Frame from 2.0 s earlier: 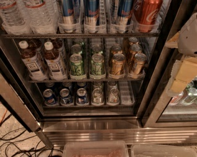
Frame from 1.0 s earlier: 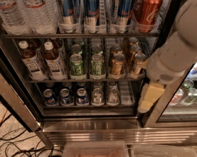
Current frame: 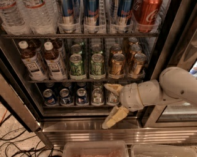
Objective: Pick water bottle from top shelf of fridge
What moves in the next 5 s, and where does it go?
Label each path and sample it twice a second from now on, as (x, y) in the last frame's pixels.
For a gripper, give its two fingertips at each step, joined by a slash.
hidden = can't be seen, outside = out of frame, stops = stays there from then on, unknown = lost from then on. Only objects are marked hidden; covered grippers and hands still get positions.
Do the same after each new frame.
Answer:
yellow two-finger gripper: (104, 127)/(105, 85) (97, 128)/(98, 83) (89, 130)/(92, 81) (81, 123)/(90, 80) (70, 114)/(88, 75) (64, 107)/(89, 69) (58, 99)/(91, 64) (57, 93)/(92, 58) (56, 86)/(93, 52) (61, 78)/(97, 45) (64, 70)/(98, 36)

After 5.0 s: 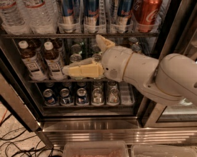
yellow two-finger gripper: (64, 70)/(98, 36) (56, 65)/(96, 33) (49, 61)/(94, 29) (46, 55)/(93, 29) (44, 54)/(94, 29) (35, 54)/(88, 27) (23, 54)/(77, 24) (16, 55)/(70, 25) (7, 57)/(63, 25) (4, 54)/(62, 22) (9, 51)/(66, 21)

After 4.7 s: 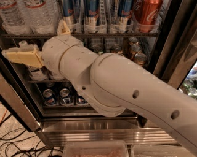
yellow two-finger gripper: (3, 53)/(62, 21) (11, 50)/(68, 22) (19, 46)/(74, 23) (22, 44)/(72, 23) (35, 35)/(58, 25) (43, 33)/(51, 28) (39, 34)/(54, 27) (32, 35)/(58, 24) (31, 33)/(56, 23) (30, 27)/(53, 16) (29, 23)/(52, 13)

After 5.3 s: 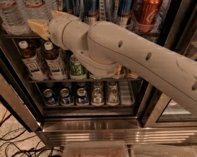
clear plastic water bottle: (38, 11) (37, 11) (36, 11) (35, 10) (35, 10) (36, 10) (35, 10) (32, 7) (25, 2) (25, 8) (30, 20)
yellow two-finger gripper: (28, 21)/(51, 11) (26, 19)/(50, 10) (24, 18)/(49, 9) (22, 18)/(48, 9) (25, 17)/(47, 8) (26, 17)/(47, 9) (25, 17)/(46, 8) (21, 12)/(43, 4) (10, 5)/(37, 0) (11, 15)/(38, 5) (19, 32)/(43, 20)

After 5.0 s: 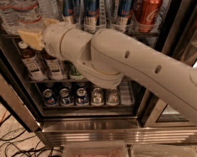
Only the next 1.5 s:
clear plastic water bottle: (30, 20) (47, 30) (63, 39) (74, 45)
yellow two-finger gripper: (19, 32)/(43, 20) (35, 43)/(59, 31) (52, 54)/(75, 43) (63, 61)/(85, 51)

